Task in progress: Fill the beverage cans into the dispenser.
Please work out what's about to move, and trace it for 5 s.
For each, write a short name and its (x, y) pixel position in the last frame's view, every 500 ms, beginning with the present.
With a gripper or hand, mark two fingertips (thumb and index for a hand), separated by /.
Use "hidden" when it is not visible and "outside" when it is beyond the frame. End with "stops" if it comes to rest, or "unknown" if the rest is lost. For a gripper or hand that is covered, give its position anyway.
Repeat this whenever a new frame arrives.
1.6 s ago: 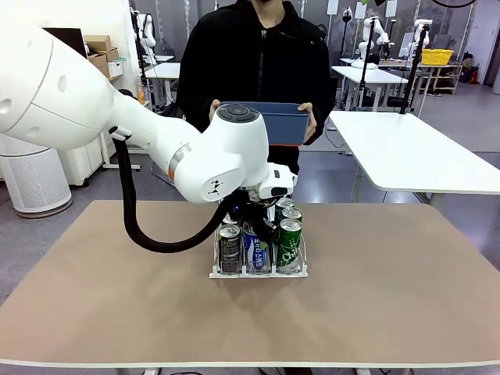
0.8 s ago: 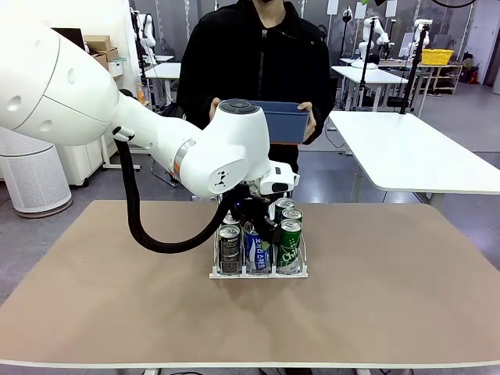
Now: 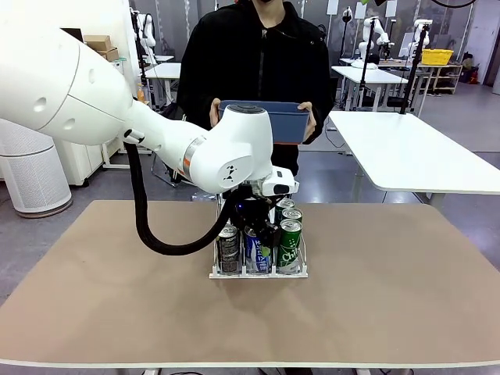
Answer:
robot's left gripper: (267, 255)/(245, 239) (272, 244)/(246, 227) (275, 231)/(247, 211) (276, 230)/(248, 211) (278, 221)/(251, 200) (255, 183)/(232, 164) (211, 139)/(189, 122) (194, 96)/(170, 83) (194, 100)/(170, 87) (186, 75)/(159, 68) (179, 50)/(153, 46)

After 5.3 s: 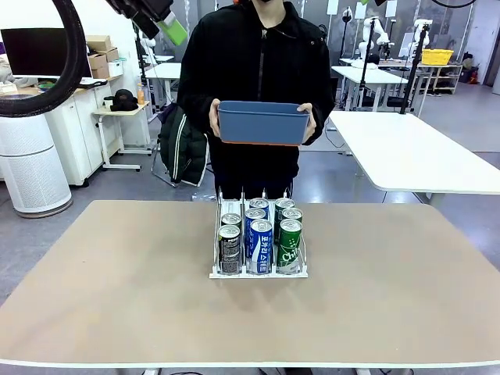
black beverage can: hidden hidden hidden hidden (229, 92) (178, 76) (173, 83) (169, 91) (167, 94) stops
hand on the left: (219, 101)/(219, 134) (219, 99)/(218, 135) (233, 104)/(231, 123) (247, 107)/(243, 113) (234, 92)/(224, 103) (194, 77)/(178, 96) (191, 85)/(175, 105) (188, 92)/(172, 113) (187, 96)/(171, 117) stops
robot's left gripper: (181, 39)/(156, 34) (183, 33)/(158, 27) (183, 29)/(158, 24) (184, 30)/(159, 24) (184, 30)/(159, 24) (184, 30)/(159, 24) (184, 30)/(159, 24) (184, 30)/(159, 24) (183, 31)/(158, 26) (172, 41)/(148, 36) (156, 55)/(135, 48)

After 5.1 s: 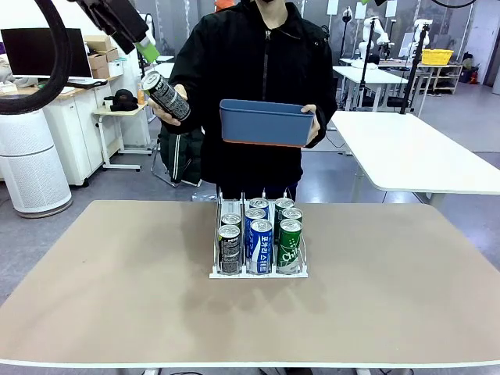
robot's left gripper: (153, 59)/(132, 51) (144, 68)/(123, 59) (148, 79)/(131, 70) (147, 75)/(129, 65) (147, 75)/(129, 65) (147, 75)/(129, 65) (153, 81)/(136, 70) (156, 86)/(141, 73) (163, 92)/(149, 79) (166, 98)/(152, 85) (166, 100)/(152, 88)

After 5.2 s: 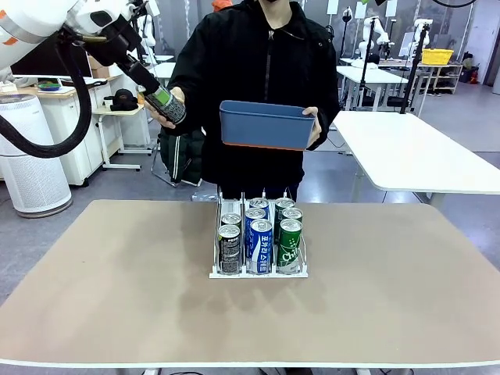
black beverage can: (163, 101) (162, 102) (162, 102) (161, 102) (161, 102) (161, 102) (161, 102) (161, 103) (162, 103) (168, 111) (183, 138)
hand on the left: (183, 100)/(165, 122) (183, 100)/(165, 122) (183, 101)/(165, 123) (182, 101)/(164, 123) (182, 101)/(164, 123) (182, 101)/(164, 123) (188, 101)/(175, 127) (199, 101)/(194, 133) (210, 100)/(212, 138) (216, 102)/(219, 136) (217, 103)/(220, 134)
robot's left gripper: (166, 100)/(152, 87) (163, 100)/(160, 97) (162, 102)/(154, 94) (161, 102)/(152, 94) (162, 102)/(153, 94) (162, 102)/(153, 94) (162, 103)/(153, 95) (162, 103)/(153, 95) (162, 103)/(153, 95) (169, 110)/(157, 103) (187, 134)/(172, 128)

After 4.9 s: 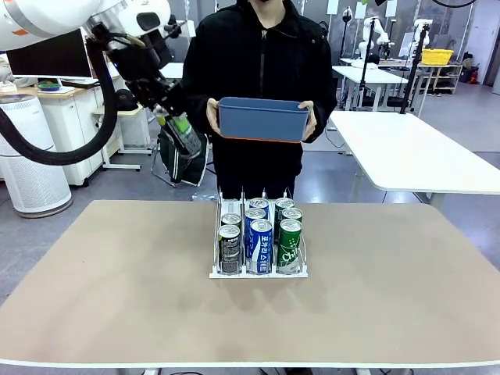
black beverage can: (180, 134) (194, 156) (203, 169) (209, 167) (225, 179) (228, 208) (226, 240) (226, 245) stops
robot's left gripper: (183, 126)/(168, 121) (209, 165)/(193, 157) (210, 167)/(195, 159) (216, 165)/(198, 158) (236, 181)/(215, 169) (242, 215)/(223, 198) (237, 245)/(218, 229) (229, 247)/(223, 242) (231, 249)/(214, 234) (234, 247)/(216, 233) (235, 252)/(218, 238)

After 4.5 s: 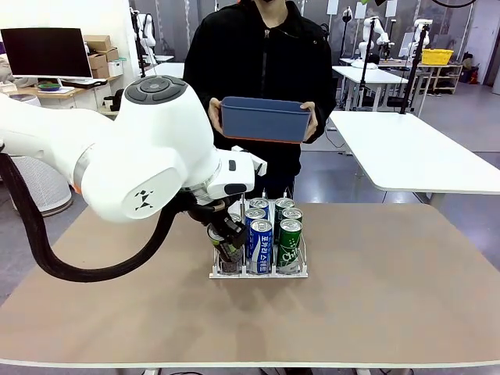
black beverage can: (229, 250) (229, 248) (230, 246) (230, 242) (230, 236) (230, 231) (230, 234) (229, 237) stops
black beverage can: (231, 237) (232, 235) (232, 234) (232, 230) (233, 226) (234, 222) (234, 223) (233, 226) (233, 226) (233, 226) hidden
robot's left gripper: (234, 247)/(216, 233) (235, 252)/(218, 238) (230, 249)/(212, 236) (232, 250)/(215, 238) (230, 240)/(213, 229) (236, 237)/(219, 227) (236, 243)/(220, 233) (237, 248)/(221, 239) (238, 250)/(222, 241) (240, 250)/(220, 239) (241, 237)/(214, 222)

